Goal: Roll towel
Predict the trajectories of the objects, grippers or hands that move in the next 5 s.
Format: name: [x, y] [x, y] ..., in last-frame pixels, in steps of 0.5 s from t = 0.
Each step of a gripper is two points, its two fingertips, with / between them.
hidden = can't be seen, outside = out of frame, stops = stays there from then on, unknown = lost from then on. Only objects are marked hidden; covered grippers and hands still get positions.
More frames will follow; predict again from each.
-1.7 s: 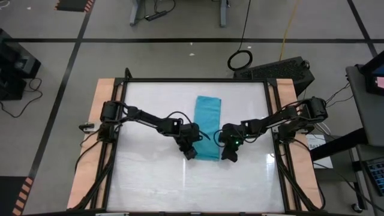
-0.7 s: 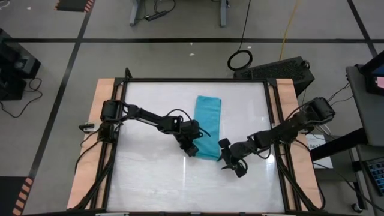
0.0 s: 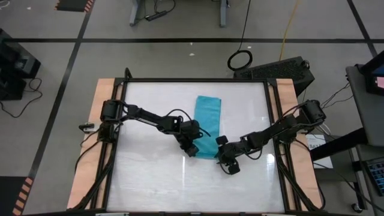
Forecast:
robot's left gripper: [195, 155]/[195, 155] [194, 156]/[195, 157] [195, 154]/[196, 157] [194, 165]/[192, 170] [199, 155]/[197, 160] [195, 151]/[193, 156] [196, 150]/[195, 153] stops
robot's right gripper: [217, 162]/[215, 157] [216, 162]/[214, 155] [216, 162]/[214, 155] [215, 160]/[214, 154] [215, 160]/[214, 154] [215, 159]/[214, 153] [215, 161]/[214, 154] [223, 156]/[222, 149] [221, 161]/[218, 154] [219, 158]/[217, 151] [218, 161]/[214, 154]

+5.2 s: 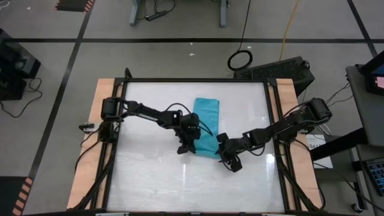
turquoise towel: [206, 128] [206, 128] [206, 128] [206, 127] [206, 127] [208, 131] [211, 134] [212, 139] stops
robot's left gripper: [195, 152]/[195, 152] [195, 153]/[195, 153] [195, 151]/[195, 151] [195, 152]/[195, 152] [196, 151]/[196, 151] [195, 151]/[195, 151] [191, 157]/[191, 157] [192, 160]/[192, 160] stops
robot's right gripper: [218, 161]/[215, 154] [218, 157]/[215, 151] [217, 159]/[214, 152] [219, 159]/[216, 152] [217, 155]/[216, 149] [217, 158]/[217, 158] [220, 163]/[220, 163] [225, 168]/[224, 166] [223, 166]/[222, 162] [225, 174]/[221, 167] [221, 178]/[217, 172]

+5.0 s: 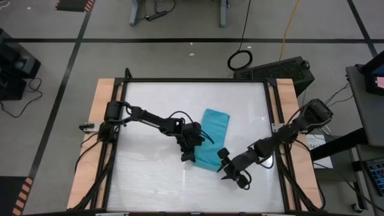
robot's right gripper: [221, 178]/[217, 172] [217, 174]/[214, 168] [217, 173]/[215, 167] [217, 173]/[215, 167] [217, 173]/[215, 167] [217, 172]/[215, 166] [217, 172]/[215, 166] [222, 174]/[220, 164] [221, 165]/[221, 159] stops

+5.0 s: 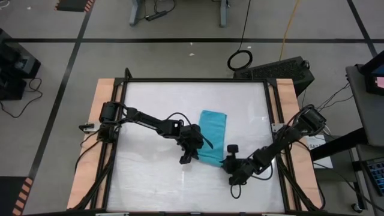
robot's left gripper: [199, 158]/[199, 158] [197, 160]/[197, 160] [194, 159]/[194, 159] [193, 162]/[193, 163] [191, 162]/[192, 163] [192, 159]/[192, 163] [195, 161]/[192, 166] [197, 160]/[194, 165] [196, 161]/[193, 166] [196, 163]/[196, 164] [196, 161]/[196, 162]

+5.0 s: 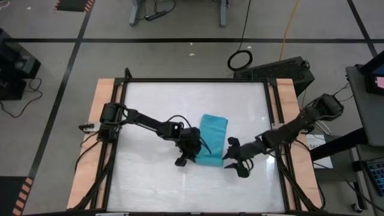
turquoise towel: [212, 140] [212, 140] [211, 140] [211, 140] [211, 140] [211, 144] [214, 150] stops
robot's left gripper: [196, 161]/[196, 162] [194, 166]/[194, 166] [196, 162]/[196, 163] [196, 161]/[196, 162] [196, 162]/[196, 162] [194, 164]/[194, 164] [195, 166]/[194, 167] [199, 162]/[197, 167] [200, 166]/[195, 174] [202, 162]/[198, 171] [204, 169]/[199, 177]
robot's right gripper: [225, 168]/[223, 160] [220, 171]/[218, 163] [219, 171]/[217, 163] [221, 167]/[219, 160] [219, 164]/[219, 158] [219, 169]/[219, 169] [222, 175]/[222, 175] stops

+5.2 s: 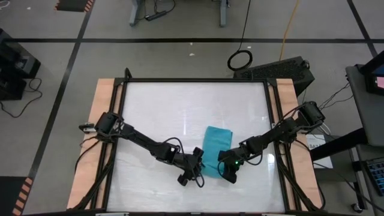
turquoise towel: [216, 152] [215, 152] [213, 154] [213, 153] [213, 153] [213, 153] [213, 153] [213, 153] [212, 152] [212, 155] [214, 160]
robot's left gripper: [206, 167]/[201, 176] [204, 168]/[199, 177] [203, 170]/[202, 171] [199, 170]/[199, 170] [197, 171]/[197, 171] [199, 168]/[199, 168] [197, 168]/[197, 168] [198, 167]/[198, 167] [196, 167]/[196, 168] [194, 167]/[194, 168] [192, 163]/[191, 168]
robot's right gripper: [223, 175]/[223, 175] [223, 175]/[223, 175] [222, 176]/[222, 175] [222, 178]/[223, 177] [227, 175]/[227, 171] [228, 179]/[226, 174] [226, 182]/[223, 174] [224, 178]/[222, 172] [221, 175]/[220, 169] [222, 175]/[222, 175] [226, 184]/[226, 183]

